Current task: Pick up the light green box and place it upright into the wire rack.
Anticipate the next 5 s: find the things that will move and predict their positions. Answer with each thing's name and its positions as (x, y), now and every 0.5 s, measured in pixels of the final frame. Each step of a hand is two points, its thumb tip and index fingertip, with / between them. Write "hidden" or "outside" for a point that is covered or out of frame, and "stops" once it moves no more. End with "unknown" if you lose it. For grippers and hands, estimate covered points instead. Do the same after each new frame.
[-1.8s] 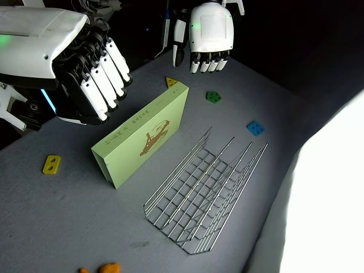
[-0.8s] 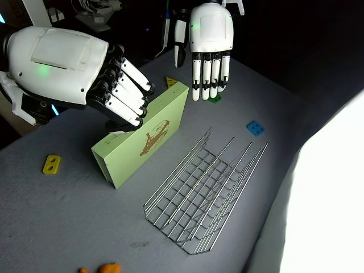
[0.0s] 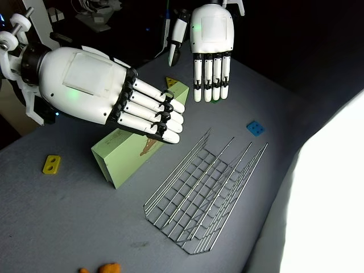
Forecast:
light green box: (143, 134) (143, 134) (143, 134) (140, 133) (137, 131) (134, 130) (139, 126) (148, 121) (160, 122) (174, 129) (177, 136)
left robot hand: (114, 80)/(184, 110) (118, 92)/(185, 117) (122, 105)/(187, 123) (124, 107)/(177, 123) (126, 108)/(167, 123) (129, 110)/(156, 122) (132, 104)/(164, 117) (137, 93)/(175, 108) (149, 89)/(188, 104) (165, 94)/(204, 108) (170, 103)/(206, 116)

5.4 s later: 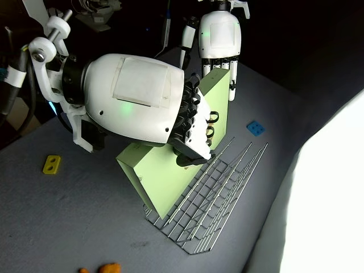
light green box: (179, 142) (181, 146) (182, 150) (185, 156) (186, 158) (185, 159) (185, 159) (185, 159) (187, 160) (190, 161) (191, 161)
left robot hand: (173, 111)/(209, 123) (176, 117)/(210, 128) (179, 126)/(211, 138) (182, 134)/(212, 146) (183, 138)/(212, 150) (181, 140)/(210, 153) (181, 141)/(210, 154) (181, 141)/(210, 154) (177, 138)/(219, 156) (169, 130)/(236, 153) (151, 125)/(220, 145)

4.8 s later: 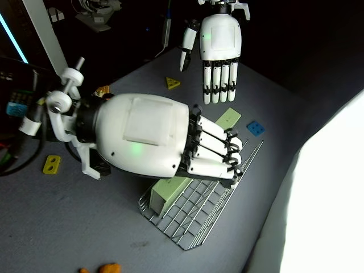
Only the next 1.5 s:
left robot hand: (168, 125)/(240, 145) (125, 124)/(190, 144) (82, 123)/(140, 143) (48, 122)/(100, 143)
right robot hand: (181, 71)/(206, 104) (182, 71)/(206, 101) (183, 71)/(205, 97) (183, 71)/(205, 94)

